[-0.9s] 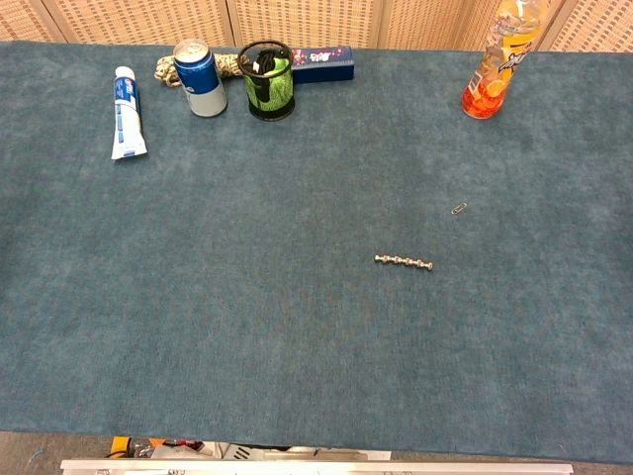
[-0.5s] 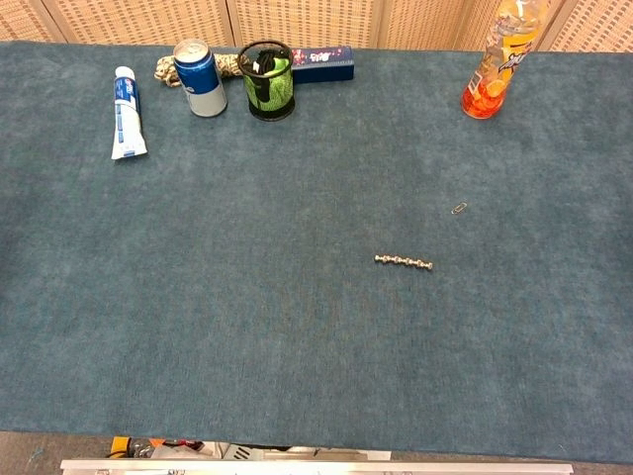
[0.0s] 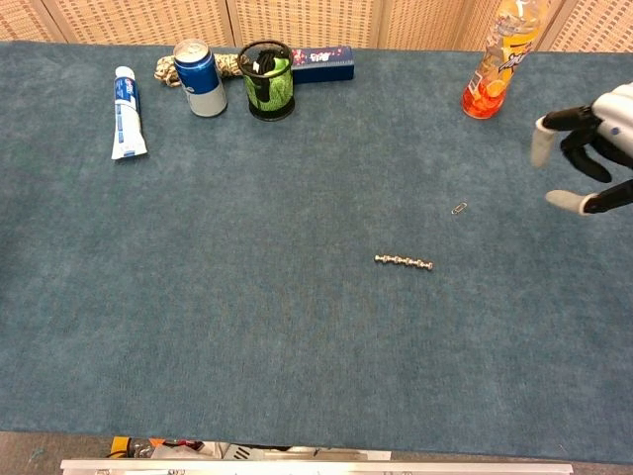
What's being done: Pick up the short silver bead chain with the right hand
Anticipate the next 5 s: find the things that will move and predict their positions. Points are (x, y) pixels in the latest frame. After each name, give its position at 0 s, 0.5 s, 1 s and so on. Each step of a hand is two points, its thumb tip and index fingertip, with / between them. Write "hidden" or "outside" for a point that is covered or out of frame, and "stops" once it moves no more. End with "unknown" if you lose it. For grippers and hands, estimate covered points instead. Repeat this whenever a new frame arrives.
short silver bead chain: (404, 261) (404, 261) (404, 261) (404, 261) (404, 259) (408, 258) (411, 261) (409, 267) (424, 245) (447, 207) (443, 184)
right robot hand: (549, 197)/(538, 163) (459, 231)/(453, 211) (408, 252)/(399, 235) (393, 265)/(384, 250) (389, 263)/(381, 249) (391, 266)/(385, 253) (392, 267)/(387, 255) (390, 273)/(385, 262) (404, 250)/(399, 238) (427, 210)/(424, 198) (424, 183)/(423, 172)

